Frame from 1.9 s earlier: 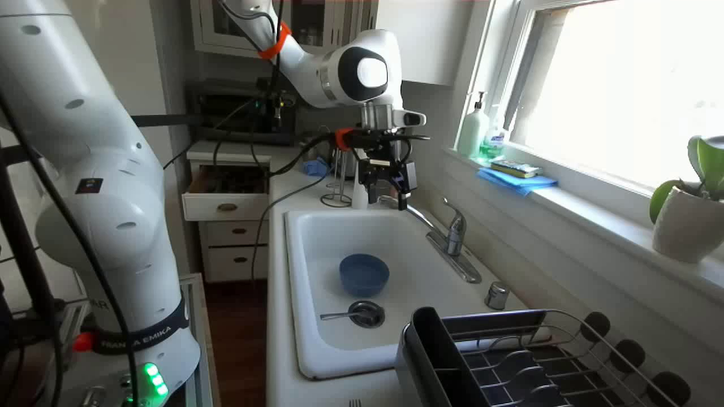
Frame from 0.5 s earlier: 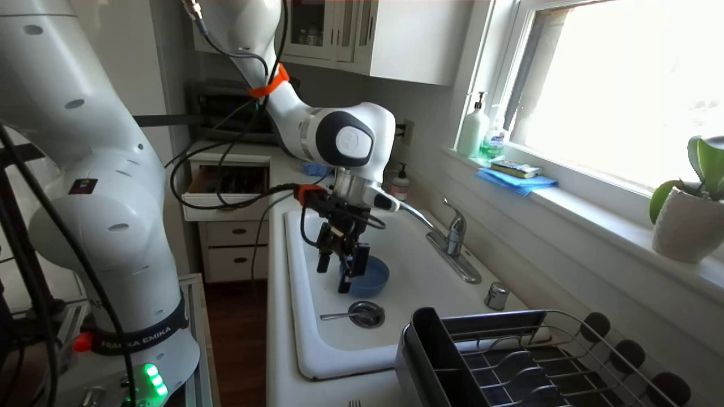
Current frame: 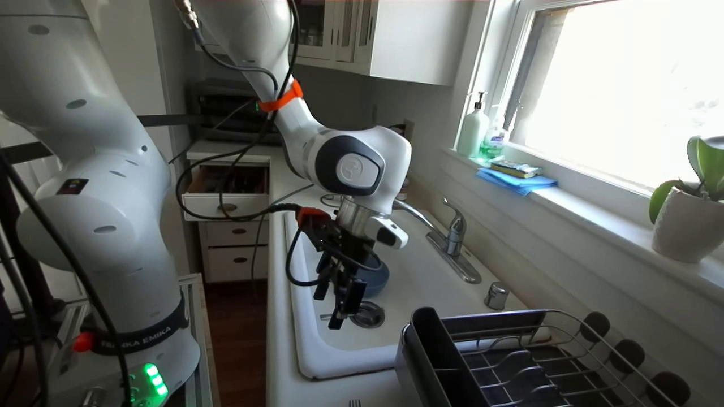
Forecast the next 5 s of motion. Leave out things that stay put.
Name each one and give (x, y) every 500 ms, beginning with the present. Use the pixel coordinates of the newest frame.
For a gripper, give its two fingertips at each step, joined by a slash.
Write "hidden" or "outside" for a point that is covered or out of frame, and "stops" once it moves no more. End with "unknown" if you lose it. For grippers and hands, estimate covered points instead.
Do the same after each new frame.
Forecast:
gripper: (333, 326)/(319, 300) (326, 337)/(314, 308) (325, 381)/(313, 346) (345, 403)/(326, 367) outside/(324, 371) outside/(324, 383) outside/(320, 397) outside outside outside outside

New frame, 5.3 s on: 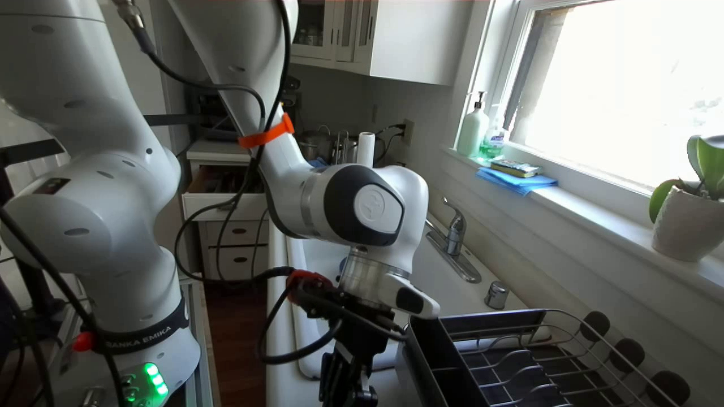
metal spoon: hidden (384, 405) (393, 402) (413, 393) (435, 367) (442, 329) (436, 312) (427, 318) (423, 333) (424, 343) (427, 344)
gripper: outside outside/(373, 405) (388, 394)/(387, 392) (407, 366)/(405, 365) (420, 330)/(418, 328) (426, 285)/(424, 283) (421, 262)/(420, 261) (413, 281)/(412, 280) (413, 301)/(411, 300) (431, 320)/(421, 308) (432, 327)/(405, 293)

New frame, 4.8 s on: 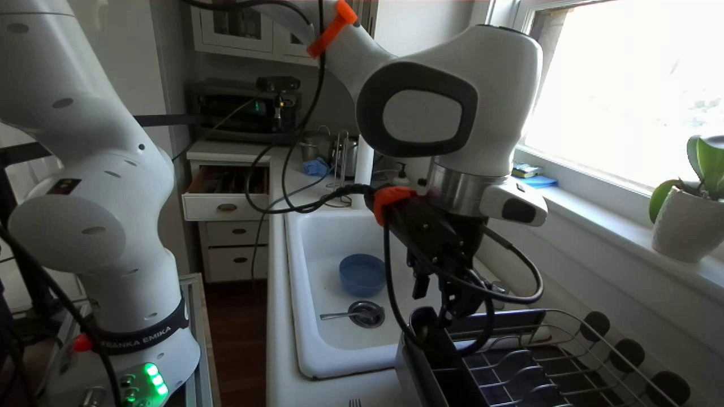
gripper: (441, 325)/(419, 299) (406, 331)/(378, 291) (376, 349)/(354, 315) (385, 378)/(365, 341) outside/(360, 367) outside/(347, 379) outside/(345, 398) outside outside outside outside

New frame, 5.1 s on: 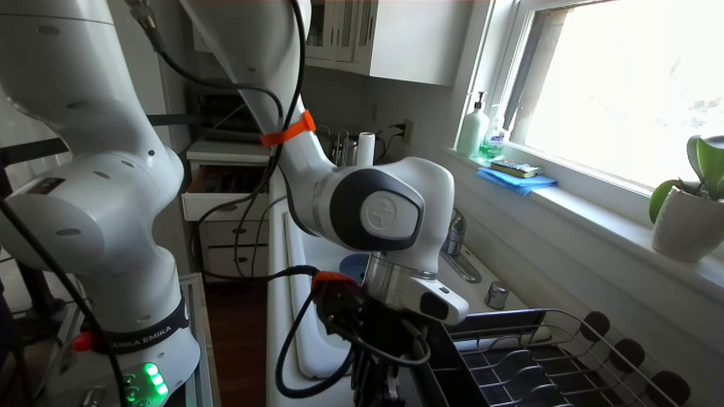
gripper: outside outside outside/(351, 404) outside outside outside outside outside outside outside outside

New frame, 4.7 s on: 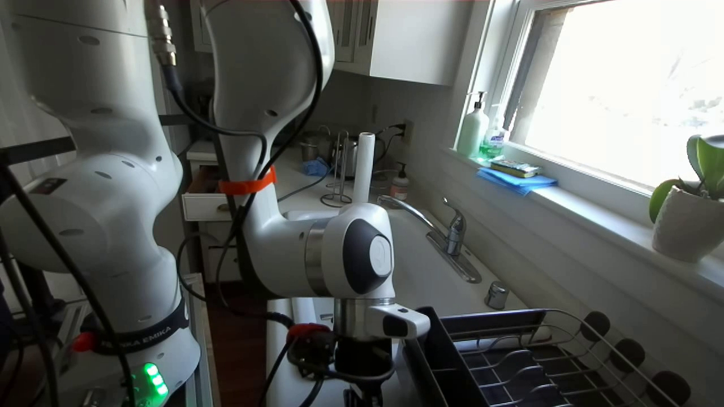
metal fork: hidden hidden hidden hidden hidden hidden hidden hidden hidden (482, 352) (469, 334)
gripper: outside outside outside outside outside outside outside (441, 394)/(439, 393) (463, 325)/(460, 324) (454, 281)/(451, 281) (444, 266)/(443, 265)

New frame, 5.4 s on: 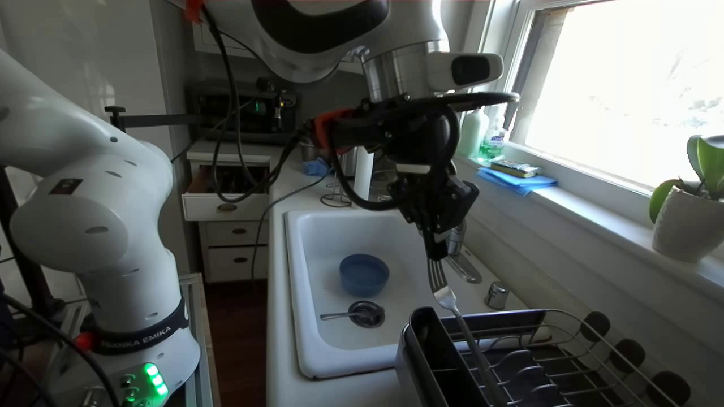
metal fork: (463, 326) (462, 325) (461, 324) (456, 330) (448, 342) (440, 354) (446, 365) (453, 374) stops
gripper: (438, 258)/(437, 257) (437, 258)/(435, 257) (443, 252)/(441, 252) (433, 256)/(431, 255) (427, 265)/(425, 264) (433, 284)/(431, 282) (438, 306)/(434, 302) (453, 323)/(428, 302) (414, 379)/(382, 326) outside/(342, 401) outside

